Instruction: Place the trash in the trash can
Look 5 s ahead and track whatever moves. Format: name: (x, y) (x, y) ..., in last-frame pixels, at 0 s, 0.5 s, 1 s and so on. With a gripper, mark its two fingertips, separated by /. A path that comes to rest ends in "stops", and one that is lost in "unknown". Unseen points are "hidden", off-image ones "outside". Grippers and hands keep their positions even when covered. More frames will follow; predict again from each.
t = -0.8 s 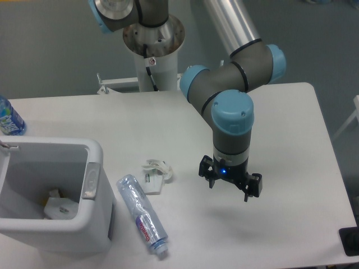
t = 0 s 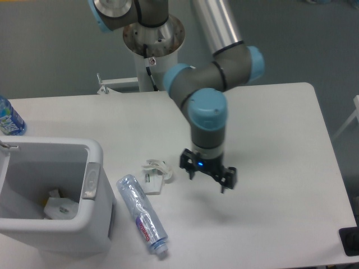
crumpled white wrapper: (156, 176) (156, 176) (156, 176) (163, 185) (172, 198) (170, 211) (96, 189) (75, 197) (54, 204) stops
gripper: (229, 192)/(199, 179) (177, 179)/(155, 163) (162, 179)/(144, 162) (157, 174)/(157, 174) (164, 185)/(164, 185) (164, 203)/(164, 203) (83, 169)/(83, 169) (65, 179)/(18, 157) (127, 198)/(80, 183) (193, 228)/(154, 223) (204, 239)/(170, 240)

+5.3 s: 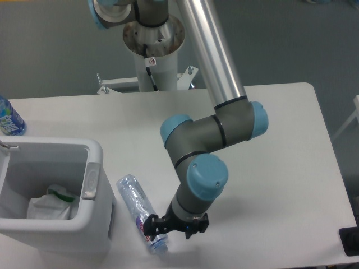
crumpled white wrapper: (52, 205) (52, 205) (52, 205) (52, 205) (52, 205) (52, 205) (52, 205) (52, 205) (53, 205) (58, 203) (59, 202)
clear plastic bottle: (142, 215) (142, 215) (146, 214) (155, 209) (164, 221) (143, 212) (86, 189) (27, 191) (46, 202) (67, 209) (69, 210)
gripper: (186, 236)/(153, 238) (171, 231)/(139, 233) (166, 230)/(140, 231) (159, 227)/(150, 228) (179, 241)/(168, 241) (163, 230)/(148, 227) (92, 192)/(74, 183) (15, 204)/outside (37, 207)/outside (154, 210)/(105, 186) (247, 213)/(204, 202)

